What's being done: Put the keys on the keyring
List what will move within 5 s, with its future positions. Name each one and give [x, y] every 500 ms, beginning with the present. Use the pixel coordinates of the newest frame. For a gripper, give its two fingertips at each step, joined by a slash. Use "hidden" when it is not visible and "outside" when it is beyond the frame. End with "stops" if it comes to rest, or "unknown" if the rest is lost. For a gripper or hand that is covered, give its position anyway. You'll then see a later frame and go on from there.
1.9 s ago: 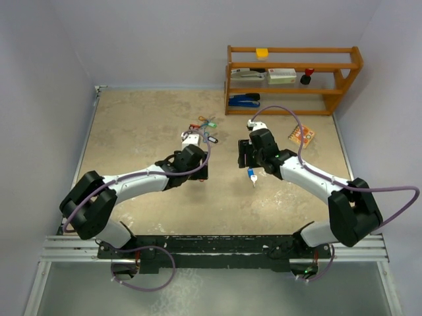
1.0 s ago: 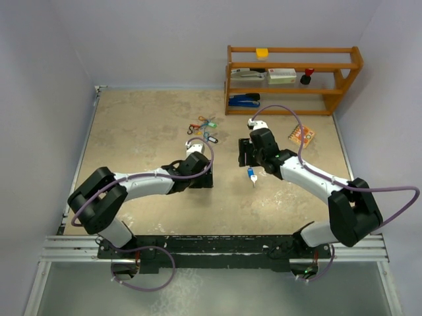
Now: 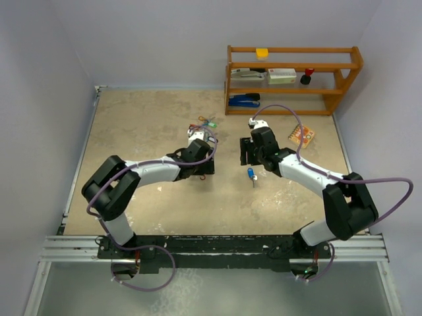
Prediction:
robot's left gripper: [196, 169]/[213, 169] [194, 172]/[211, 172] [200, 173]/[217, 173] [203, 171]/[219, 171] [201, 173]/[215, 174] [198, 175]/[211, 177] [198, 174]/[209, 176] [203, 174]/[204, 174] [200, 172]/[201, 172] [202, 157]/[203, 157] [203, 157]/[204, 157]
robot's right gripper: [241, 158]/[255, 156] [241, 158]/[256, 156] [241, 157]/[255, 155] [241, 157]/[255, 155] [241, 157]/[255, 155] [241, 157]/[255, 155] [241, 157]/[255, 155] [241, 157]/[255, 155] [242, 159]/[256, 157] [246, 170]/[258, 170] [245, 174]/[255, 174]

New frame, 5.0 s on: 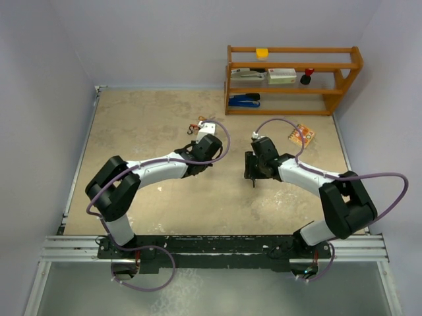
key with blue tag: [253, 177] [253, 177] [253, 177] [253, 176] [253, 174] [244, 162] [233, 162] [229, 163] stops
red carabiner keyring: hidden hidden hidden hidden hidden [218, 156] hidden hidden [227, 157] stops
robot's left gripper: [203, 157]/[204, 157] [202, 157]/[203, 157] [202, 157]/[203, 158] [202, 158]/[203, 158] [202, 158]/[203, 158] [211, 157]/[212, 157] [221, 149]/[222, 149] [223, 151]/[224, 151] [224, 155]/[225, 156] stops
robot's right gripper: [245, 175]/[255, 175] [245, 177]/[252, 177] [247, 176]/[253, 176] [250, 175]/[253, 175] [253, 174]/[253, 174] [247, 154]/[247, 154] [231, 157]/[231, 157] stops

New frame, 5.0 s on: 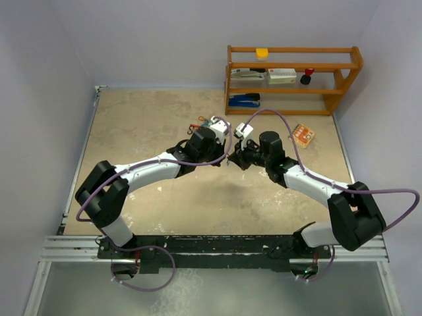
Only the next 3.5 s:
key with blue tag: [229, 161] [230, 159] [233, 156] [231, 150] [225, 140] [229, 138] stops
red carabiner keyring: [227, 157] [227, 156] [230, 154] [228, 148] [223, 139] [222, 136] stops
robot's left gripper: [225, 156]/[225, 157] [224, 158]/[225, 159] [211, 153]/[223, 158] [179, 139]/[198, 138] [176, 140]/[196, 137] [173, 139]/[193, 136] [157, 136]/[178, 130] [135, 146]/[155, 135]
robot's right gripper: [228, 157]/[228, 157] [230, 156]/[230, 156] [232, 150]/[232, 150] [231, 144]/[231, 144] [224, 134]/[224, 134] [223, 125]/[232, 122] [245, 135]/[266, 134] [280, 148]/[300, 159]

